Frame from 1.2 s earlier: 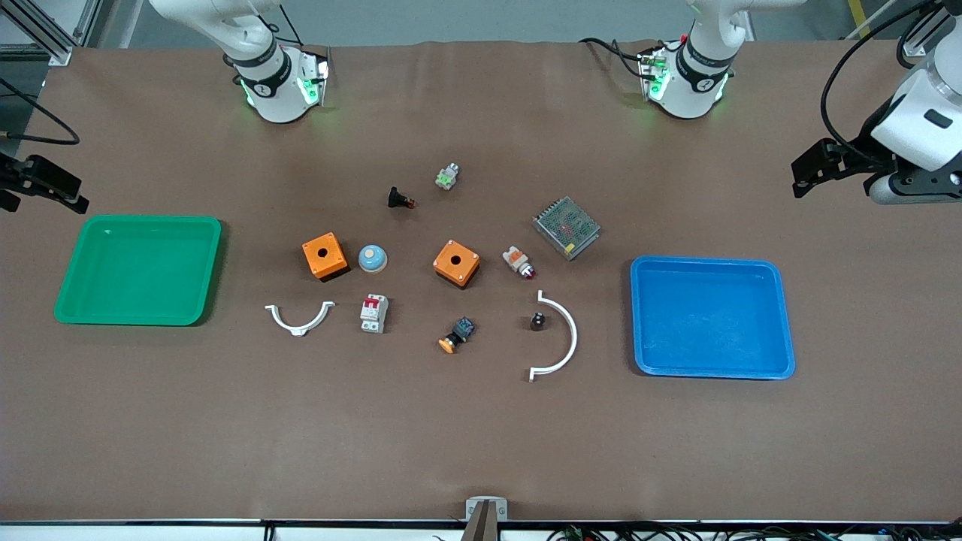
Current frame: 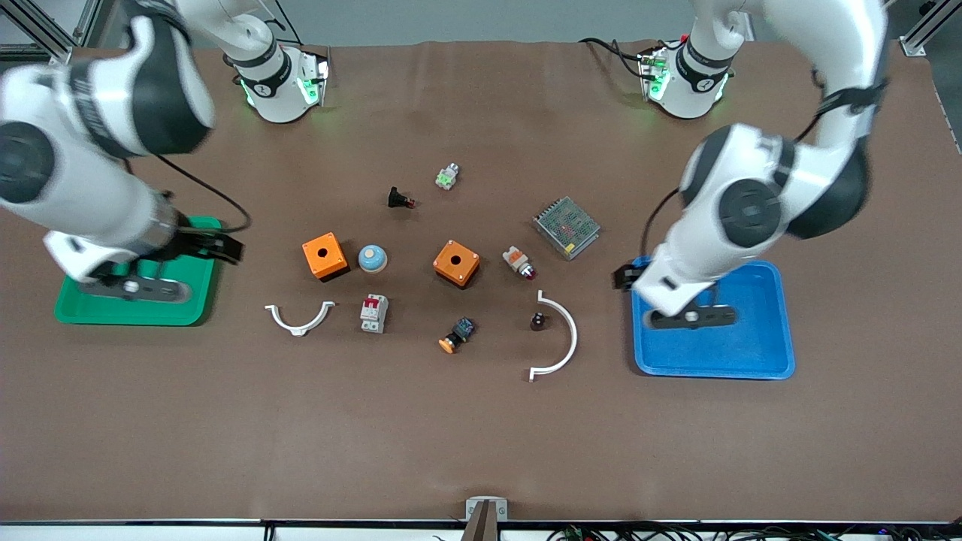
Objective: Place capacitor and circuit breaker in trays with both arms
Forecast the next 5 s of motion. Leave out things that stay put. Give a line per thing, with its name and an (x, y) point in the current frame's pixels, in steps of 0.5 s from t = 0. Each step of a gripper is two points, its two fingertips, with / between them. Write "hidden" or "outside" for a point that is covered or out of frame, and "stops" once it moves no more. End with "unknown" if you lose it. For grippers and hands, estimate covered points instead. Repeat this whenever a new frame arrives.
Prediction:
white and red circuit breaker: (374, 313) (374, 313) (374, 313) (374, 313) (374, 313) (370, 310) (311, 289) (160, 256) (99, 257) (115, 265) (129, 267)
small black capacitor: (537, 322) (537, 322) hidden hidden hidden hidden (706, 322) (709, 314) stops
robot's left gripper: (624, 287)/(673, 284) (538, 311)/(578, 305) (522, 316)/(549, 312) (525, 320)/(546, 317) (540, 333)/(554, 331) (636, 338)/(652, 335) (710, 321)/(725, 318) (700, 317)/(723, 314) (765, 333)/(815, 326) (842, 278)/(906, 268) (841, 213)/(907, 209)
robot's right gripper: (181, 255)/(236, 259) (312, 287)/(358, 288) (334, 308)/(377, 312) (351, 309)/(391, 313) (358, 311)/(390, 314) (365, 313)/(382, 315) (312, 287)/(331, 290) (130, 254)/(152, 256) (76, 257)/(95, 256) (97, 266)/(115, 265) (118, 267)/(135, 267)

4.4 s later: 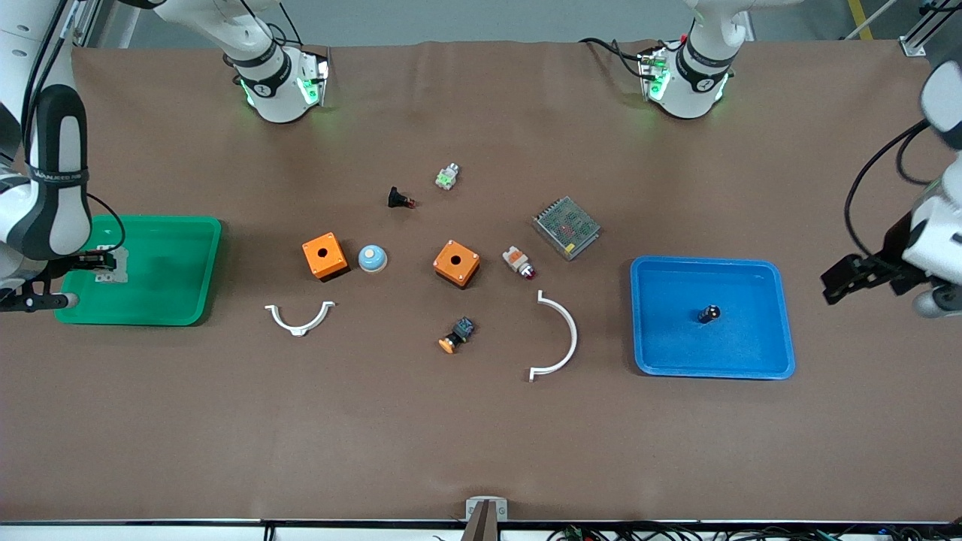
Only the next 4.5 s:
white and red circuit breaker: (111, 264) (125, 266) (138, 268) stops
robot's left gripper: (831, 299)/(892, 290) (840, 224)/(906, 219) (831, 201)/(896, 199) (820, 200)/(885, 199) (807, 196)/(871, 197) (806, 196)/(870, 196) (803, 195)/(867, 196) (802, 195)/(866, 196) stops
robot's right gripper: (94, 265)/(112, 264) (114, 267)/(131, 267) (126, 268)/(144, 269) (113, 268)/(150, 267) (110, 250)/(155, 250) (104, 235)/(155, 236) (95, 231)/(147, 232) (100, 235)/(151, 234) (92, 232)/(145, 230) (58, 229)/(116, 228)

